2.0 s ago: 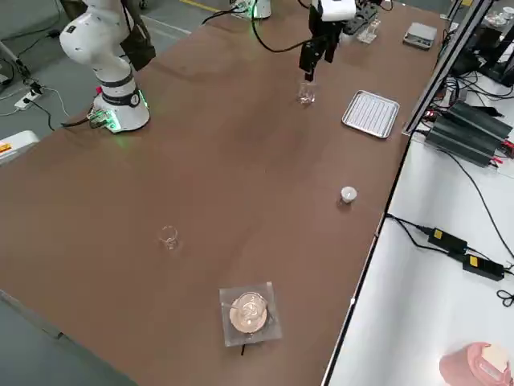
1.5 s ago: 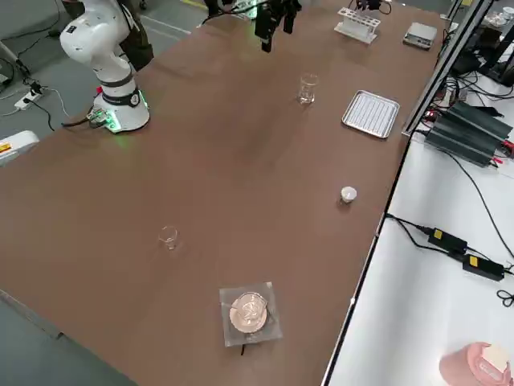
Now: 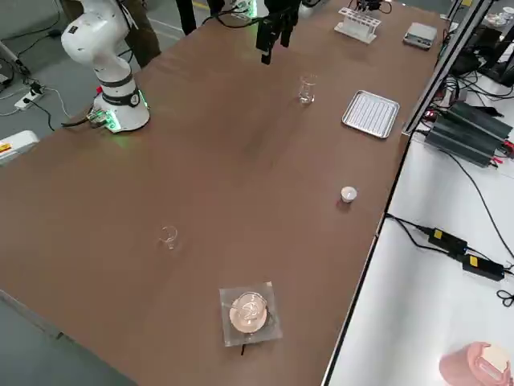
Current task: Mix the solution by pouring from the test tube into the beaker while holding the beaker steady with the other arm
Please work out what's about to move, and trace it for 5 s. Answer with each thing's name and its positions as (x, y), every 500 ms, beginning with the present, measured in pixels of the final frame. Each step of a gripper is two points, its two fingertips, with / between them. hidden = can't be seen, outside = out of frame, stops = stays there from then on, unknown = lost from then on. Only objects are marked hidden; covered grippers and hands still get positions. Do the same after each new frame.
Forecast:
left gripper: (266, 64)/(285, 47) (266, 61)/(285, 44) (266, 59)/(284, 42) (267, 56)/(285, 40) stops

